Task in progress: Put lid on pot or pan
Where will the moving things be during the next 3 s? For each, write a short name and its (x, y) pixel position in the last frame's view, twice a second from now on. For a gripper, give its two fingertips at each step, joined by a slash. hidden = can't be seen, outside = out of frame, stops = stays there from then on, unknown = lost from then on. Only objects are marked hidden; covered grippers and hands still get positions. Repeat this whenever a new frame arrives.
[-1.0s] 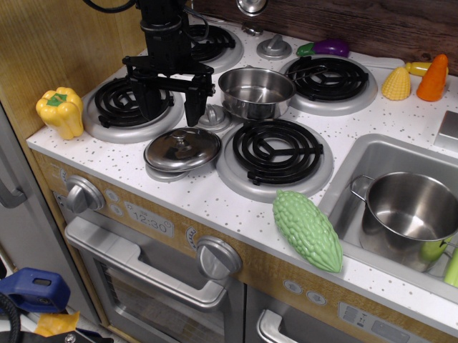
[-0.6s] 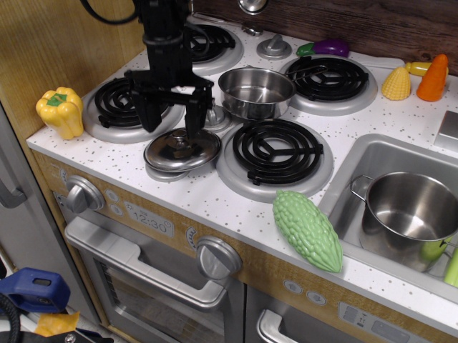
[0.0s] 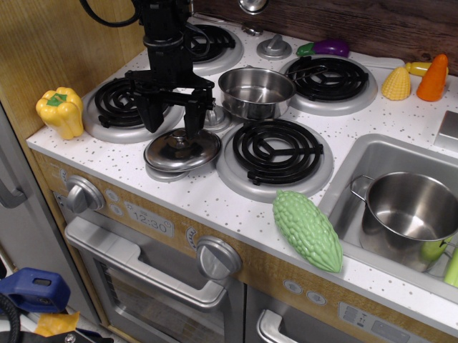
round metal lid: (182, 149) (180, 150) (177, 152) (193, 118) (210, 91) (217, 85) (223, 79)
black robot gripper: (152, 132)/(191, 138) (169, 138)/(186, 141) (167, 139)/(183, 143) (184, 105)/(202, 108) (202, 79)/(221, 84) (209, 72)/(225, 78) (215, 65)/(230, 72)

